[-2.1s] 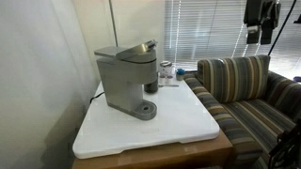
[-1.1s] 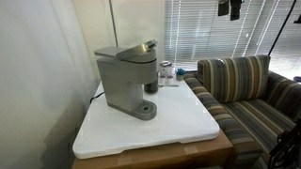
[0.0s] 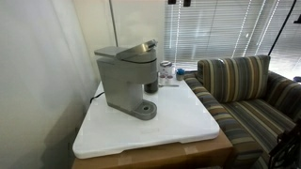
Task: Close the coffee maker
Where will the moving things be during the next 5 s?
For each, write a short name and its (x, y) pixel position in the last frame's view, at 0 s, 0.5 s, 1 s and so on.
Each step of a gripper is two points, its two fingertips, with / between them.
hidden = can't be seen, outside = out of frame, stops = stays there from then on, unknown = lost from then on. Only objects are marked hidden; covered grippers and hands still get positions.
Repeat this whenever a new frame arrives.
gripper: (186, 7)/(173, 4) (178, 10)/(164, 8) (167, 18)/(156, 17) (159, 26)/(155, 26) (154, 34)/(154, 34) (151, 40)/(151, 40) (151, 41)/(151, 41) (152, 42)/(152, 42) (160, 43)/(160, 43) stops

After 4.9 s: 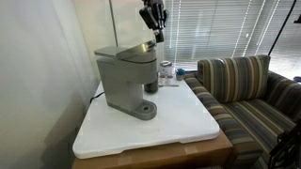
gripper: (160, 43)/(160, 43) (158, 40)/(158, 40) (150, 41)/(150, 41) (148, 49)/(148, 49) (147, 44)/(146, 44) (156, 40)/(156, 40) (157, 37)/(157, 37) (157, 43)/(157, 43) (155, 55)/(155, 55) (151, 57)/(151, 57) (151, 56)/(151, 56)

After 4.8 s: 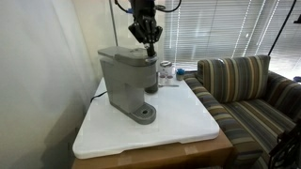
gripper: (151, 56)/(151, 56) (150, 55)/(150, 55) (149, 50)/(149, 50) (154, 52)/(154, 52) (153, 58)/(153, 58) (152, 59)/(152, 59) (152, 60)/(152, 60) (152, 55)/(152, 55) (153, 49)/(153, 49) (158, 48)/(148, 48) (164, 44)/(142, 45)

